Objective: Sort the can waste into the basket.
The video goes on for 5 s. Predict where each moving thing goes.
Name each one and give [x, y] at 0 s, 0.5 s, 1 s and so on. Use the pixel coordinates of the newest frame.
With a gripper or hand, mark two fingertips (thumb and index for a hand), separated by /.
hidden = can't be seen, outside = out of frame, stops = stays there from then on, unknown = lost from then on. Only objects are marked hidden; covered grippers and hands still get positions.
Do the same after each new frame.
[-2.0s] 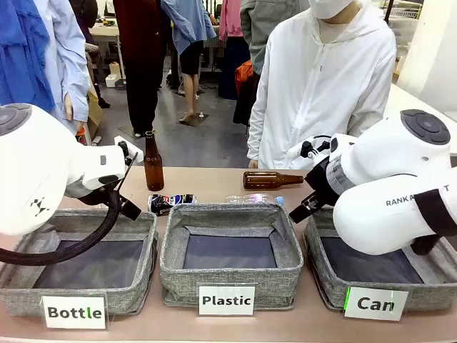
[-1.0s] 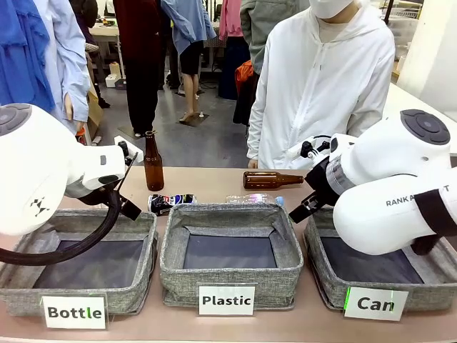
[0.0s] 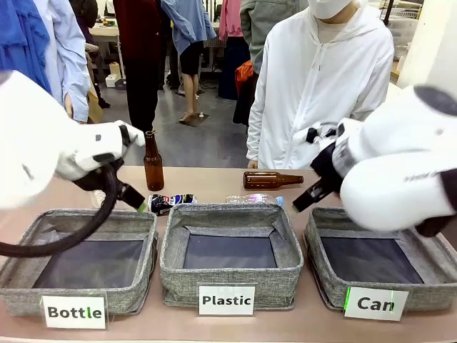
brown glass bottle: [154, 165] [154, 165] [154, 165] [154, 165] [154, 165] [154, 165] [154, 165] [145, 172] [135, 181] [125, 209] [128, 240]
person's hand: [256, 170]/[251, 173] [256, 170]/[251, 173] [256, 170]/[251, 173] [255, 169]/[249, 172] [243, 163]/[236, 164] [197, 147]/[187, 145] [169, 173]/[151, 164] [158, 183]/[136, 171] [152, 189]/[127, 174] [146, 204]/[117, 195] [146, 223]/[122, 225]
robot's left gripper: [142, 208]/[116, 193] [81, 185]/[79, 183] outside [2, 144]/[3, 173] [8, 145]/[9, 174] [8, 145]/[9, 175] [8, 146]/[9, 175] [8, 146]/[9, 175] [8, 146]/[9, 175] outside outside
robot's right gripper: [322, 191]/[296, 205] [373, 179]/[348, 173] outside outside outside outside [414, 187]/[379, 178] [422, 185]/[386, 178] [392, 180]/[360, 177] [373, 189]/[344, 186] [367, 198]/[338, 194]

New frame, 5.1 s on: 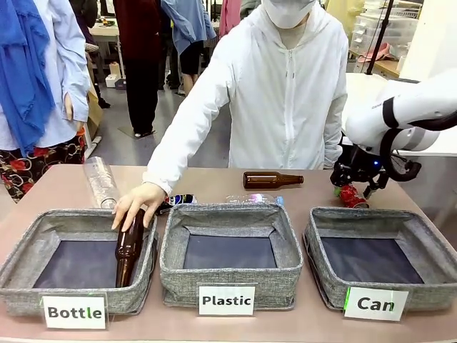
brown glass bottle: [129, 245] [126, 240] [129, 256] stops
crushed red can: [351, 195] [351, 195] [353, 196] [356, 194] [369, 172] [388, 168] [400, 182] [399, 192] [389, 210] [371, 260] [372, 262]
person's hand: [146, 227]/[124, 230] [141, 212]/[119, 214] [141, 227]/[128, 234] [176, 134]/[167, 139] [221, 159]/[214, 159] [238, 171]/[233, 173] [239, 172]/[233, 174] [239, 172]/[233, 174] [232, 171]/[226, 173] [192, 160]/[185, 160] [141, 141]/[125, 139]
robot's left gripper: outside outside outside outside outside [5, 96]/[11, 121] [49, 140]/[49, 157] [55, 175]/[56, 191] [56, 167]/[56, 184] stops
robot's right gripper: [364, 199]/[336, 195] [359, 201]/[335, 199] [354, 206]/[341, 205] [351, 208]/[345, 207] [352, 196]/[352, 196] [385, 172]/[385, 172] [388, 214]/[388, 214] [389, 216]/[389, 216] [389, 209]/[391, 223] [391, 210]/[394, 223] [393, 204]/[387, 205]

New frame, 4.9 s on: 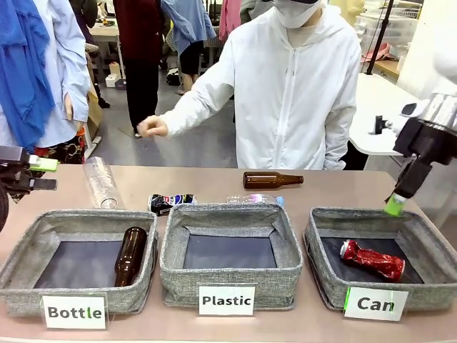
large clear plastic bottle: [103, 185] [105, 185] [109, 184] [119, 170] [161, 155] [221, 190] [239, 234] [234, 246] stops
person's hand: [148, 133]/[139, 133] [124, 163]/[96, 156] [123, 172]/[96, 163] [136, 168]/[111, 154] [165, 158]/[145, 147] [205, 174]/[191, 183] [230, 188]/[221, 202] [246, 153]/[241, 163] [250, 164]/[245, 168] [253, 170]/[247, 172] [248, 170]/[243, 172]
robot's left gripper: [56, 167]/[57, 184] [56, 167]/[57, 184] [31, 155]/[33, 172] [42, 162]/[44, 178] [42, 162]/[44, 178] [95, 164]/[91, 177] [52, 154]/[64, 170] outside [88, 172]/[91, 165] [148, 184]/[148, 167] [149, 184]/[149, 168]
robot's right gripper: [391, 207]/[389, 213] [405, 193]/[399, 165] [402, 182]/[402, 144] [403, 186]/[401, 149] stops

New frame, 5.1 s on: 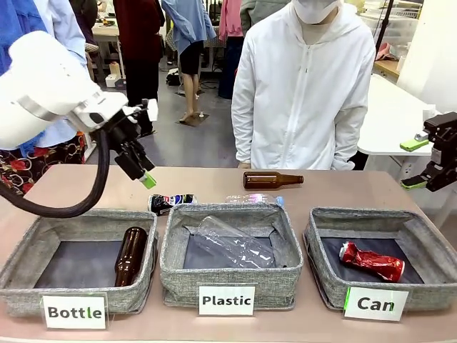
brown glass bottle: [270, 180] [270, 180] [270, 180] [270, 180] [270, 180] [270, 180] [270, 180] [270, 180] [236, 166] [173, 173] [122, 209]
crushed black Pepsi can: [172, 204] [172, 204] [172, 204] [172, 204] [172, 204] [164, 198] [143, 184] [121, 169] [69, 191] [70, 191] hidden
person's hand: [247, 169]/[241, 171] [253, 171]/[248, 174] [256, 171]/[251, 174] [263, 163]/[258, 165] [274, 148]/[270, 151] [278, 145]/[274, 150] [270, 161]/[270, 169] [262, 176]/[265, 188] [227, 159]/[223, 173] [175, 166]/[156, 173] [138, 198]/[113, 199]
robot's left gripper: [152, 186]/[153, 169] [168, 195]/[170, 177] [168, 213]/[172, 192] [166, 222]/[170, 202] [172, 213]/[172, 212] [172, 212]/[172, 208] [167, 186]/[167, 178] [126, 183]/[128, 174] [61, 210]/[66, 199] [27, 185]/[32, 173] outside

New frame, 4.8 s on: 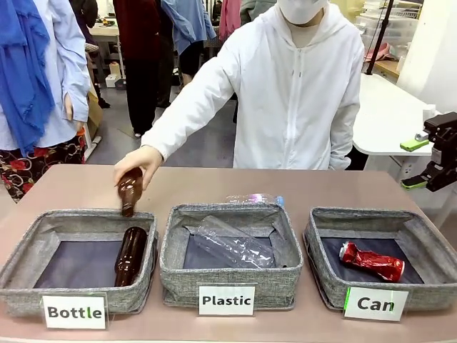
brown glass bottle: [130, 190] [111, 239] [102, 258] stops
crushed red can: [372, 262] [372, 262] [372, 262] [372, 262] [372, 262] [372, 262] [372, 262] [372, 262] [362, 244] stops
crushed black Pepsi can: hidden hidden hidden hidden hidden [308, 164] [401, 211] [417, 216] [389, 260] [383, 271] [383, 272]
person's hand: [144, 188]/[116, 184] [128, 213]/[109, 222] [137, 187]/[127, 198] outside outside outside [240, 169]/[234, 171] [247, 168]/[241, 170] [242, 155]/[237, 159] [250, 161]/[245, 167] [253, 189]/[255, 197]
robot's left gripper: outside outside outside outside [154, 180]/[157, 168] [309, 177]/[310, 165] [414, 228]/[414, 211] [412, 239]/[413, 203] [404, 224]/[405, 193] [374, 206]/[373, 174] [269, 147]/[266, 124]
robot's right gripper: [404, 185]/[402, 148] [404, 185]/[402, 148] [404, 185]/[402, 148] [404, 185]/[402, 148] [433, 187]/[431, 149] outside outside outside outside outside outside

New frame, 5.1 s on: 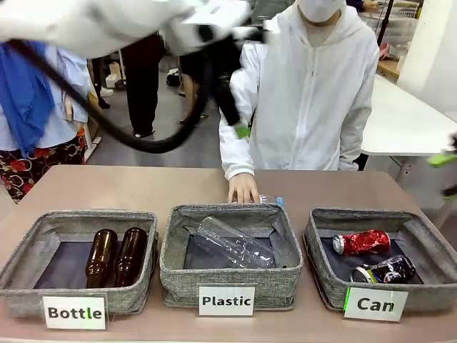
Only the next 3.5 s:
large clear plastic bottle: [235, 244] [235, 244] [235, 244] [235, 244] [230, 249] stops
small plastic bottle with blue cap: [253, 202] [252, 182] [253, 188] [261, 219] [250, 233] [243, 237] stops
person's hand: [253, 196]/[257, 204] [252, 176]/[256, 189] [253, 179]/[253, 194] [263, 208]/[254, 225] [261, 172]/[255, 182] [252, 162]/[247, 166] [245, 171]/[240, 173] outside
robot's left gripper: [243, 137]/[238, 117] [114, 146]/[112, 146] [47, 153]/[64, 168] [37, 152]/[57, 165] stops
robot's right gripper: [442, 196]/[428, 164] [354, 179]/[346, 144] [364, 168]/[368, 128] [397, 160]/[403, 120] [390, 162]/[395, 122] stops

